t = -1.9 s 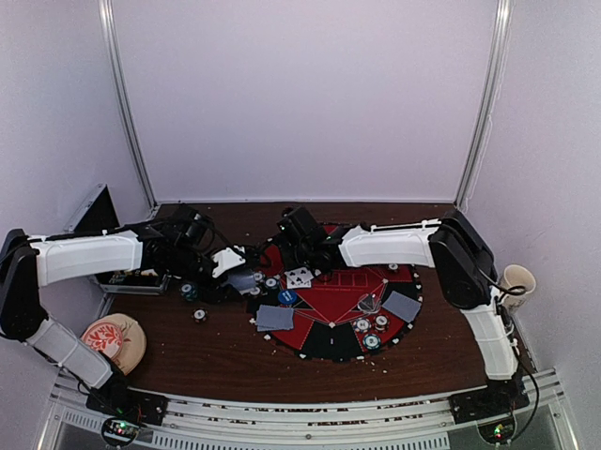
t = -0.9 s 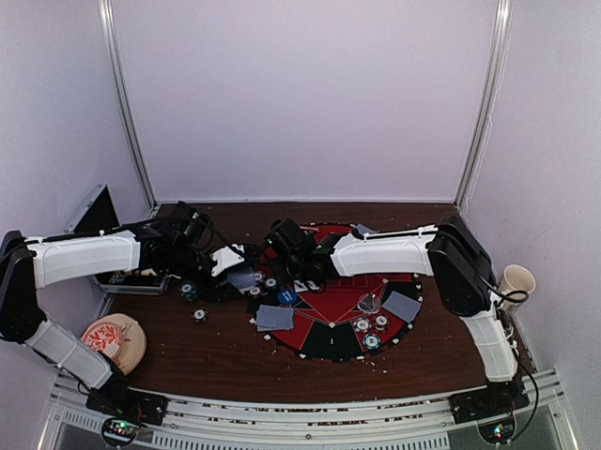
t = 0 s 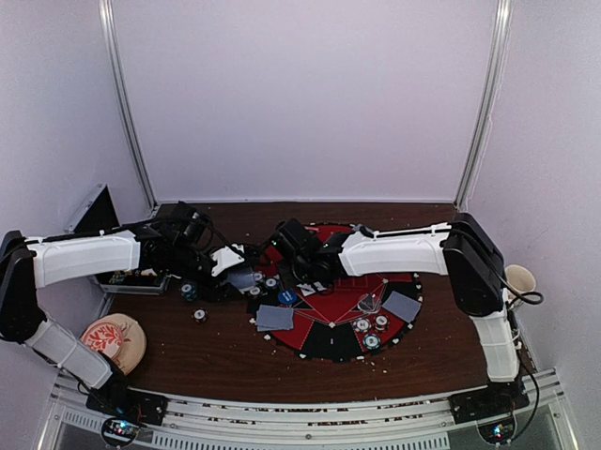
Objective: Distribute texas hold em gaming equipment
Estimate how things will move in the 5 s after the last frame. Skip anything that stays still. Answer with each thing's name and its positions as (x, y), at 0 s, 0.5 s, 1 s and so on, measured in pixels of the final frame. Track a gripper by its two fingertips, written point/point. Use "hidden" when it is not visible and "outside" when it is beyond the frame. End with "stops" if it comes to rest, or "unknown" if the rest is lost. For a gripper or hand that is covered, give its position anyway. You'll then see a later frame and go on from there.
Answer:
right gripper: (288, 286)/(297, 284) (296, 290)/(304, 288) (316, 289)/(325, 287) (322, 289)/(330, 287) (326, 291)/(334, 289) (328, 289)/(336, 289) (320, 298)/(327, 299) (316, 300)/(323, 303) (313, 302)/(321, 304) (309, 308)/(316, 310) (299, 303)/(307, 306)

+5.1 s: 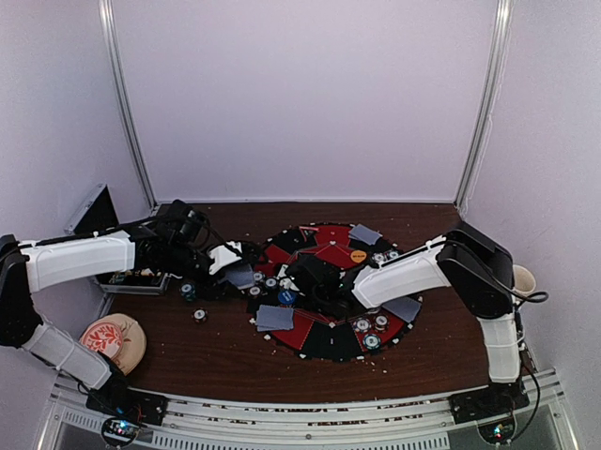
right gripper: (298, 302)/(305, 305) (287, 297)/(294, 300) (304, 286)/(312, 287) (334, 271)/(342, 269) (344, 284)/(353, 281) (342, 285)/(351, 282) (340, 284)/(348, 282) (337, 281)/(346, 278) (340, 270)/(350, 268) (345, 296)/(355, 292) (345, 299)/(355, 295)

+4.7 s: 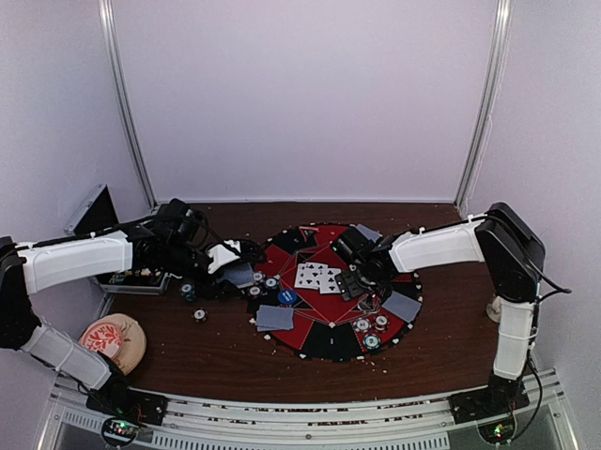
right gripper: (345, 300)/(355, 296) (345, 298)/(355, 295) (345, 284)/(356, 281) (329, 257)/(339, 255) (300, 247)/(309, 246) (298, 245)/(307, 245) (295, 244)/(305, 244) (294, 242)/(305, 243) (296, 243)/(305, 244) (299, 247)/(307, 247) (302, 255)/(309, 255)

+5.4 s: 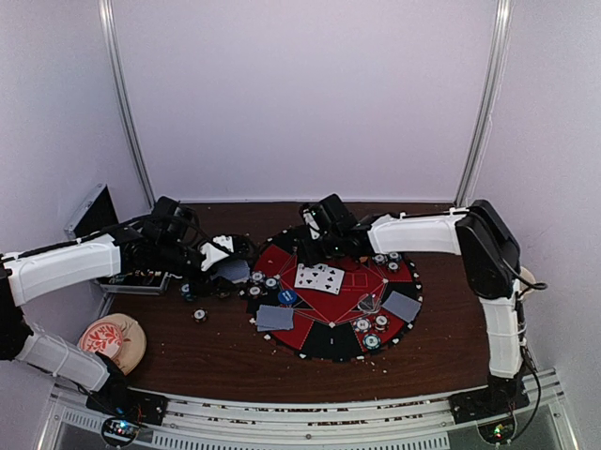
right gripper: (302, 265)/(310, 264) (313, 305)/(320, 308) (307, 312)/(315, 315) (304, 314)/(312, 318) (300, 314)/(312, 322) (300, 303)/(315, 308) (302, 284)/(317, 285) (298, 274)/(311, 274) (296, 278)/(306, 278) (298, 284)/(307, 283) (299, 284)/(309, 284)

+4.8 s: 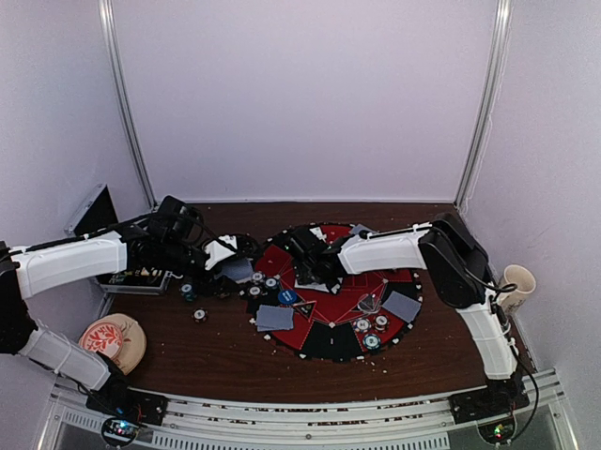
single blue-backed card: hidden hidden (237, 269) (237, 269) (237, 271) (238, 273) (239, 274) (251, 273) (286, 269) (321, 265) (336, 283)
right gripper: (299, 284)/(308, 283) (300, 279)/(309, 278) (290, 255)/(295, 258) (247, 262)/(252, 274) (236, 265)/(241, 278) (234, 267)/(238, 277) (238, 270)/(239, 274) (253, 267)/(255, 271) (288, 263)/(291, 267) (324, 258)/(326, 262) (337, 277)/(340, 279)

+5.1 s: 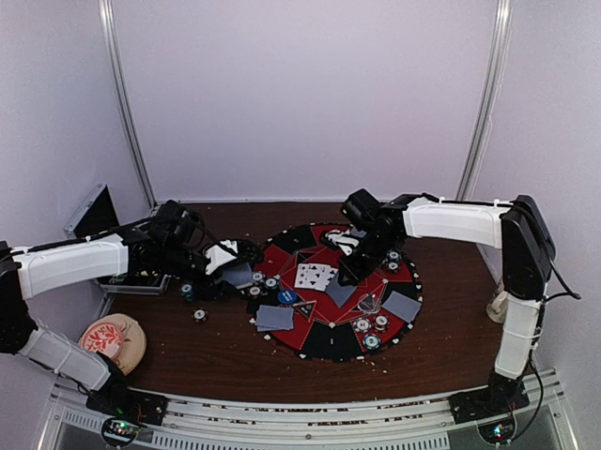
right gripper: (340, 282)/(344, 284) (343, 281)/(347, 283) (339, 279)/(344, 281) (336, 276)/(342, 280) (331, 272)/(341, 277) (329, 284)/(341, 291) (331, 303)/(345, 310) (332, 306)/(346, 314) (333, 304)/(346, 312) (335, 301)/(348, 309) (333, 294)/(346, 301)

